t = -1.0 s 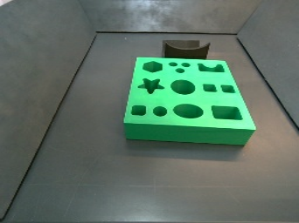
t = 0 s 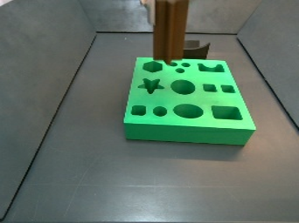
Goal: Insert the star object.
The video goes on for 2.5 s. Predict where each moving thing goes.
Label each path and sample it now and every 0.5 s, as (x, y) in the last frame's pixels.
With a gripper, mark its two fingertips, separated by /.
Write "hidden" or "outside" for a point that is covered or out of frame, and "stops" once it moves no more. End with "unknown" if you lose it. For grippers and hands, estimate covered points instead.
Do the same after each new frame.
brown star peg: (170, 29) (156, 57) (151, 63) (150, 65) (152, 66) (147, 77)
robot gripper: (151, 24)/(184, 20) (140, 55)/(167, 50) (135, 61)/(164, 57) (134, 63)/(163, 58) (136, 64)/(165, 60) (131, 74)/(159, 70)

